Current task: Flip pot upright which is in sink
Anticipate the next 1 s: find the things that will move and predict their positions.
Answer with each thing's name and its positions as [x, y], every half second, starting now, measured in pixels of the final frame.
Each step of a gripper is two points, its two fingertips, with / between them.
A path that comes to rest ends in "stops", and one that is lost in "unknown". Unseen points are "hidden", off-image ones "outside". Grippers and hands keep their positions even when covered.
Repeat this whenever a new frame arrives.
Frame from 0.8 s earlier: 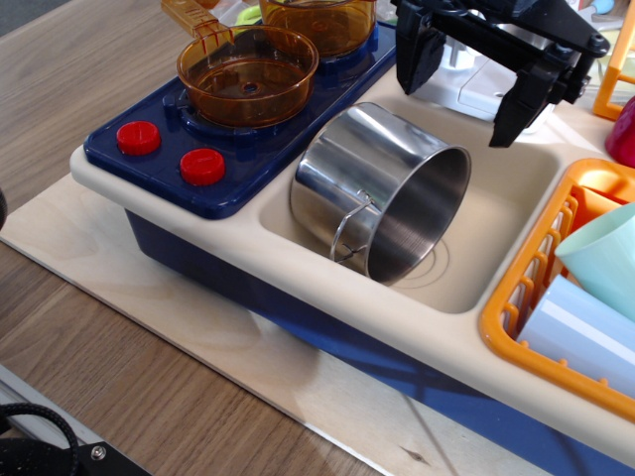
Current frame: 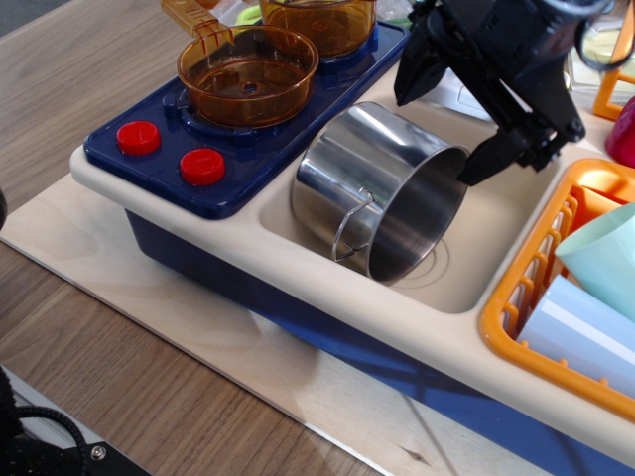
black robot gripper: [399, 104]/[462, 181] [374, 117]/[419, 200] [355, 109]/[384, 168]

